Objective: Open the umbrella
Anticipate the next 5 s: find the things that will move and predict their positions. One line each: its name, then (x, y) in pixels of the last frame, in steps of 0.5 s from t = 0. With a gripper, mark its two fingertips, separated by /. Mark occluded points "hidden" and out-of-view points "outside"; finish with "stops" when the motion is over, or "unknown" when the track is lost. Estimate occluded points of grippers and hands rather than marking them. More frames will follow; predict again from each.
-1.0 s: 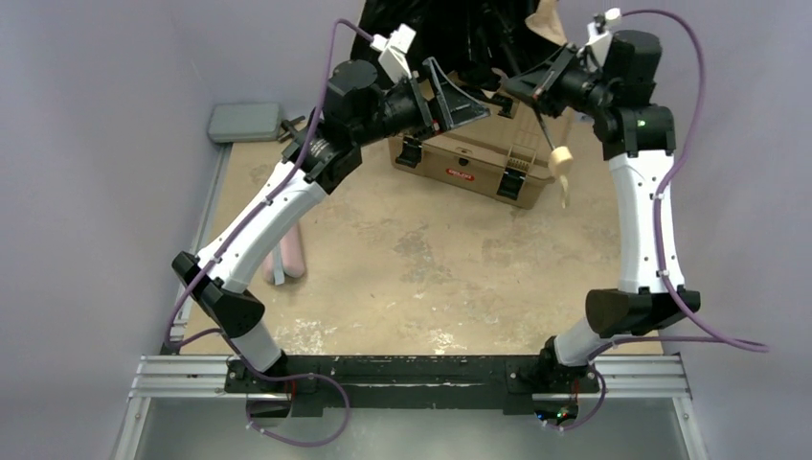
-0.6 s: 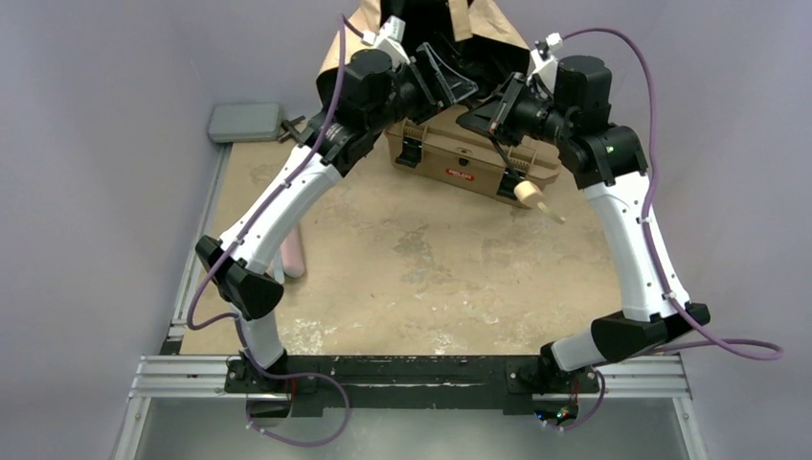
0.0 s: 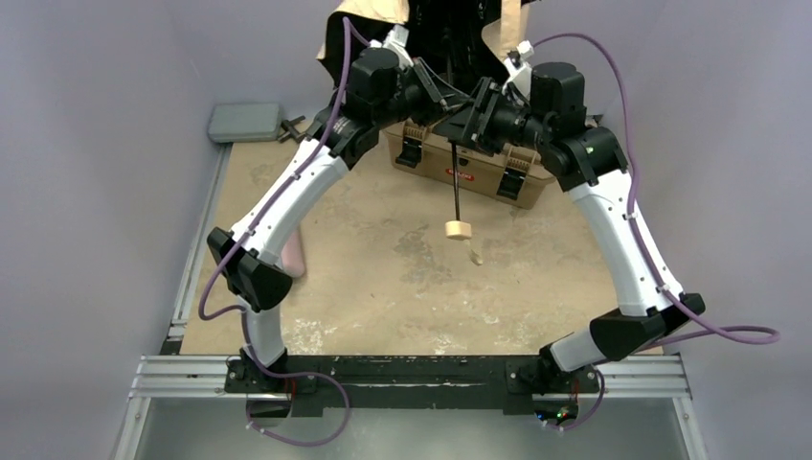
beige umbrella with black lining: (431, 64) (411, 69) (404, 70) (408, 69) (404, 66) (386, 63) (367, 59) (343, 54) (349, 44) (393, 37) (440, 31)
robot's left gripper: (465, 99)/(467, 97) (430, 107)/(431, 105) (429, 104)/(430, 102) (431, 105)/(432, 102) (430, 96)/(430, 93) (424, 87)/(424, 84) (427, 87)/(428, 85) (432, 109)/(433, 106) (453, 112)/(455, 111) (460, 131)/(463, 130) (465, 145)/(468, 145)
robot's right gripper: (435, 127)/(450, 136) (473, 56)/(488, 76) (412, 52)/(424, 69) (413, 43)/(421, 57) (393, 51)/(404, 62) (377, 39)/(382, 43) (367, 32)/(372, 36) (370, 25)/(375, 28) outside outside outside

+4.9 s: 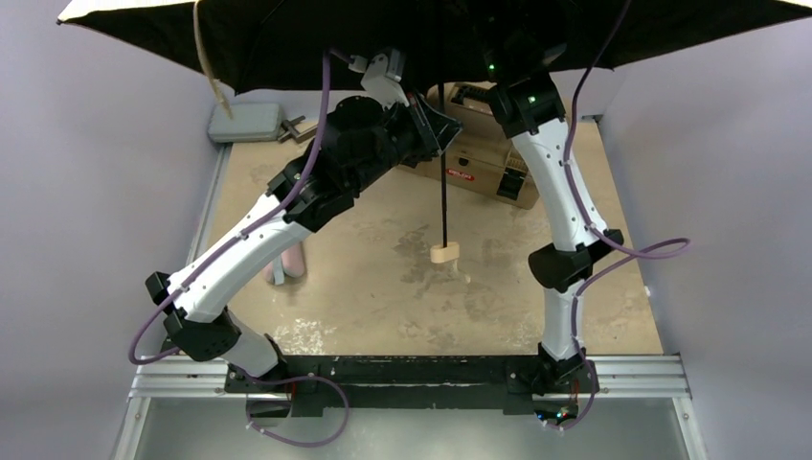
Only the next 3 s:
beige umbrella with black lining: (434, 32) (478, 25) (506, 29) (529, 52) (539, 68) (537, 76) (532, 81)
robot's left gripper: (465, 144)/(467, 144) (473, 149)/(475, 149) (444, 183)/(473, 192) (412, 182)/(455, 195) (337, 207)/(381, 218) (194, 186)/(243, 181) (216, 161)/(274, 161)
robot's right gripper: outside outside outside outside outside (530, 28)/(536, 30) (526, 31)/(532, 33)

